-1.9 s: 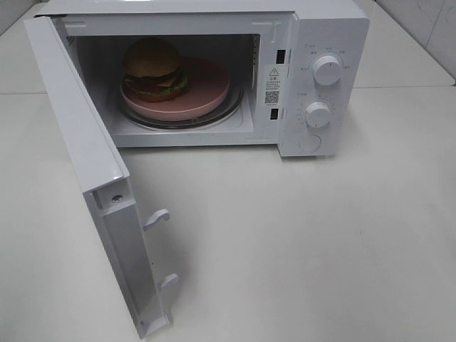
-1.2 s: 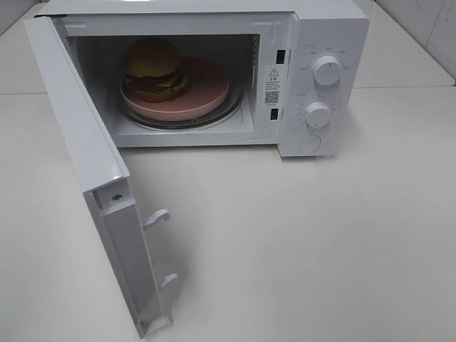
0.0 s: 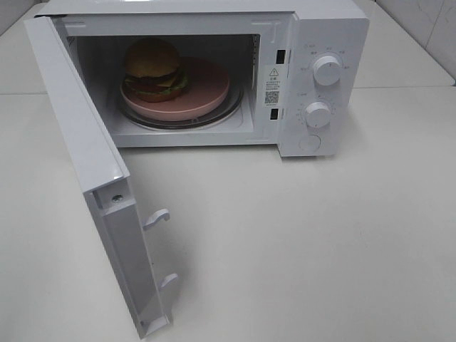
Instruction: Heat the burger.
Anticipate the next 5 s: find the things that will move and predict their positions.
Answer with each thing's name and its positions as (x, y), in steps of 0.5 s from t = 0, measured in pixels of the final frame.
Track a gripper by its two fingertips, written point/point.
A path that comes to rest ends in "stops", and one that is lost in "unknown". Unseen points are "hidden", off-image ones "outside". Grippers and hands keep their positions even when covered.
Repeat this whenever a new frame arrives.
white microwave door: (93, 165) (93, 165) (93, 165) (93, 165) (93, 165) (93, 165) (93, 165) (93, 165) (105, 160) (124, 149) (149, 133)
left gripper: outside outside outside outside outside outside (9, 122)/(12, 127) (26, 107)/(30, 111) (52, 113)/(57, 117) (73, 110)/(77, 114) (88, 97)/(92, 101)

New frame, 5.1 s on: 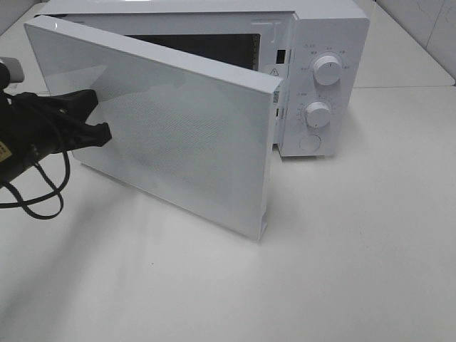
white microwave door: (154, 130) (171, 98) (171, 98) (171, 95) stops
left gripper: (91, 95)/(95, 98) (123, 83)/(128, 85) (157, 76)/(161, 78) (194, 69)/(199, 71) (218, 50)/(222, 52) (220, 38)/(226, 40) (171, 53)/(179, 56) (94, 79)/(102, 84) outside outside outside

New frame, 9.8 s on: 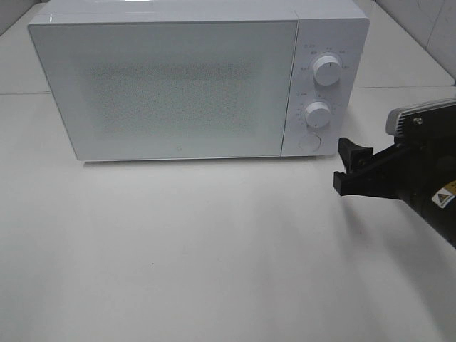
right gripper: (343, 144)/(399, 146) (304, 133)/(357, 134) (301, 126)/(352, 127) (298, 119)/(348, 120) (295, 115)/(343, 116) (297, 116)/(335, 117) (305, 113)/(330, 118) (309, 108)/(323, 123) (315, 103)/(313, 128) (316, 103)/(311, 128) (316, 102)/(309, 132)

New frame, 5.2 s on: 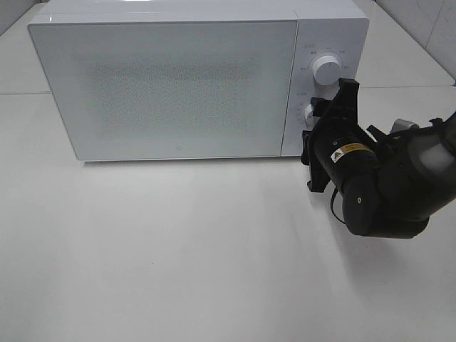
right gripper: (316, 102)/(307, 135) (313, 102)/(304, 138) (320, 101)/(310, 140) (331, 99)/(329, 143) (332, 102)/(352, 122) (318, 136)/(355, 117) (326, 148)/(356, 121) outside outside outside outside

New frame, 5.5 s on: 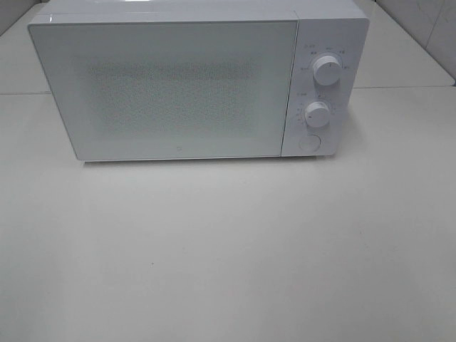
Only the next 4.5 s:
right gripper: outside outside outside outside outside (385, 128)/(390, 128) (374, 137)/(378, 138) (353, 151)/(357, 154) (337, 150)/(338, 154) (326, 150)/(326, 154)

